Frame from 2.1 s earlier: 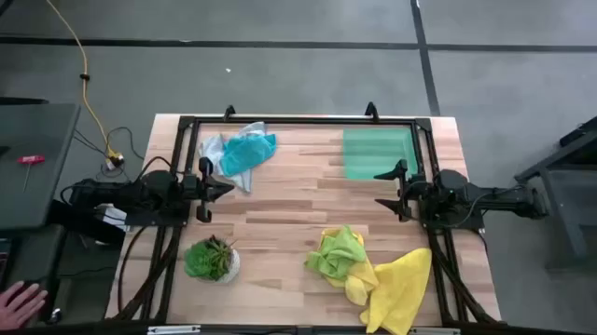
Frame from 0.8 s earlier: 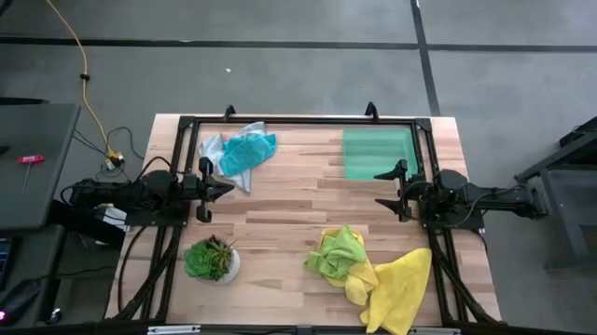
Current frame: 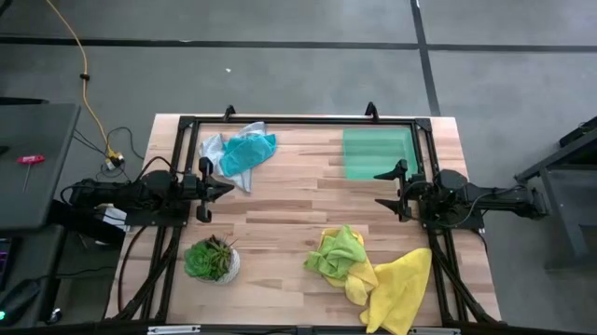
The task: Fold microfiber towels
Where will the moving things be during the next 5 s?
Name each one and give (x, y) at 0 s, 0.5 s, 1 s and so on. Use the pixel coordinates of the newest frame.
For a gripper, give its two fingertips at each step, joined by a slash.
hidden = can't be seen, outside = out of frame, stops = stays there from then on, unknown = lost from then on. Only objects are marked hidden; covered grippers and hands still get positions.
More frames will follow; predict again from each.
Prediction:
robot's left gripper: (235, 188)/(235, 188) (235, 188)/(235, 188) (235, 188)/(235, 188) (235, 188)/(235, 188) (235, 188)/(235, 188) (235, 188)/(235, 188) (235, 188)/(235, 188) (227, 158)/(227, 158) (232, 153)/(237, 156) (221, 160)/(232, 163) (219, 161)/(229, 163)

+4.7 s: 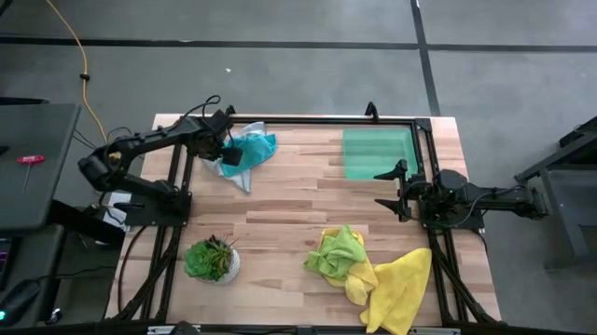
teal microfiber towel: (246, 154) (246, 154) (248, 153) (249, 152) (249, 152) (248, 152) (248, 153) (247, 153) (247, 153) (258, 154) (259, 164)
robot's left gripper: (217, 159)/(228, 162) (224, 163)/(233, 163) (237, 166)/(244, 167) (235, 161)/(240, 162) (231, 157)/(239, 158) (231, 168)/(238, 169) (232, 172)/(238, 174) (229, 178)/(236, 179) (232, 177)/(235, 178) (271, 166)/(271, 166) (268, 198)/(268, 198)

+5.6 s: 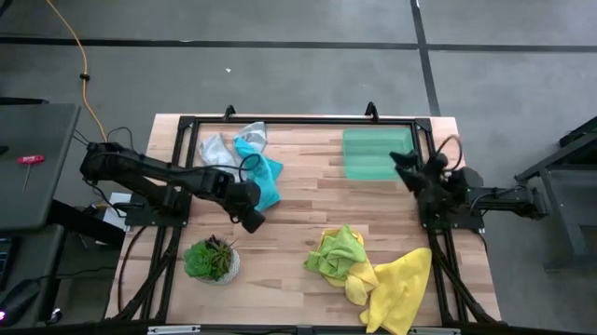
teal microfiber towel: (259, 175) (259, 174) (259, 174) (259, 174) (259, 174) (259, 174) (264, 179) (285, 181) (285, 146) (286, 171) (287, 190)
robot's left gripper: (251, 217)/(251, 217) (258, 217)/(258, 217) (256, 215)/(256, 215) (259, 217)/(259, 217) (263, 218)/(263, 218) (263, 218)/(263, 218) (260, 211)/(260, 211) (265, 172)/(265, 172) (252, 137)/(252, 137) (247, 199)/(247, 199) (250, 215)/(250, 215)
robot's right gripper: (394, 166)/(389, 153) (345, 169)/(349, 158) (297, 176)/(306, 162) (286, 177)/(294, 163) (274, 173)/(285, 162) (275, 178)/(282, 168) (290, 172)/(290, 171) (319, 161)/(319, 161) (331, 150)/(331, 150) (326, 196)/(326, 196) (324, 203)/(324, 203)

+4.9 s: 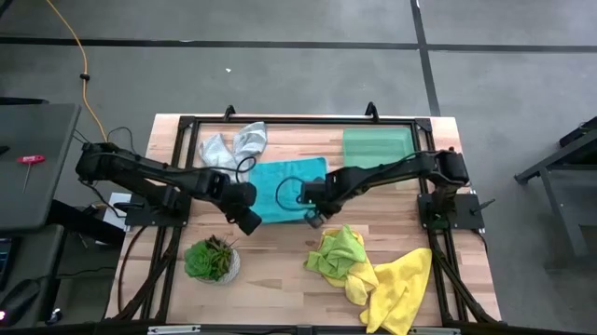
robot's left gripper: (249, 221)/(249, 221) (251, 191)/(251, 191) (253, 184)/(253, 184) (248, 173)/(251, 175) (254, 166)/(259, 170) (259, 179)/(259, 179) (257, 187)/(257, 187) (252, 193)/(252, 193) (257, 195)/(257, 195) (249, 204)/(249, 209) (247, 200)/(246, 211)
robot's right gripper: (325, 210)/(325, 210) (321, 177)/(321, 177) (322, 166)/(322, 166) (320, 163)/(326, 161) (320, 170)/(330, 162) (318, 183)/(322, 179) (325, 194)/(325, 194) (336, 211)/(337, 211) (341, 204)/(341, 204) (338, 195)/(338, 195) (332, 194)/(332, 194)

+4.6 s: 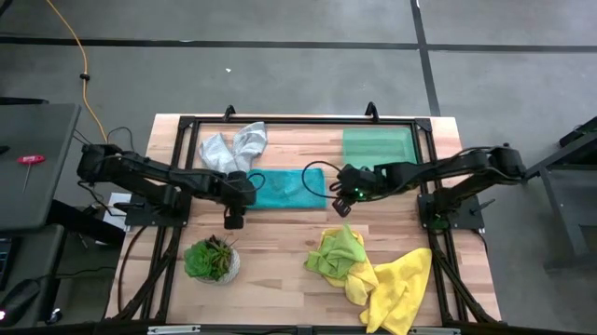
teal microfiber towel: (285, 189) (285, 189) (286, 191) (285, 192) (287, 201) (288, 209) (290, 212) (292, 207) stops
robot's left gripper: (249, 201)/(248, 209) (248, 201)/(247, 212) (248, 209)/(247, 211) (247, 210)/(247, 210) (247, 210)/(247, 210) (246, 222)/(246, 222) (250, 224)/(250, 224) (252, 204)/(252, 204) (251, 200)/(252, 202) (252, 195)/(255, 202) (258, 197)/(261, 202)
robot's right gripper: (337, 195)/(337, 195) (331, 193)/(331, 193) (318, 199)/(319, 197) (319, 214)/(317, 203) (325, 208)/(324, 202) (330, 218)/(330, 217) (332, 213)/(332, 213) (333, 201)/(333, 201) (332, 199)/(332, 199) (335, 195)/(343, 188) (345, 207)/(354, 204)

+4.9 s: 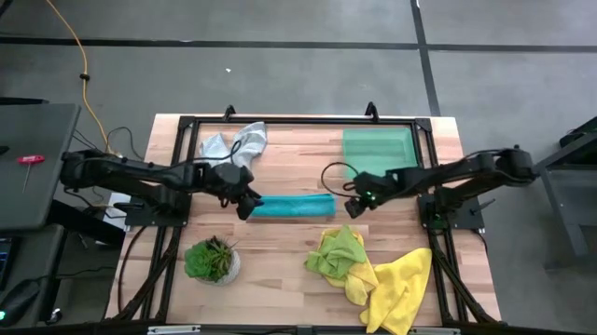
teal microfiber towel: (292, 206) (292, 206) (292, 206) (302, 205) (313, 204) (315, 204) (305, 204) stops
robot's left gripper: (261, 198)/(263, 203) (255, 202)/(257, 206) (255, 206)/(255, 206) (258, 205)/(258, 205) (271, 193)/(271, 193) (279, 204)/(279, 204) (282, 204)/(282, 204) (283, 204)/(283, 204) (283, 203)/(283, 203) (279, 185)/(279, 185) (292, 212)/(292, 212)
robot's right gripper: (347, 209)/(356, 204) (336, 206)/(345, 205) (325, 207)/(334, 207) (330, 206)/(336, 206) (361, 200)/(361, 200) (340, 202)/(340, 202) (312, 206)/(312, 206) (295, 203)/(295, 203) (289, 196)/(294, 198) (296, 184)/(304, 180) (326, 207)/(328, 204)

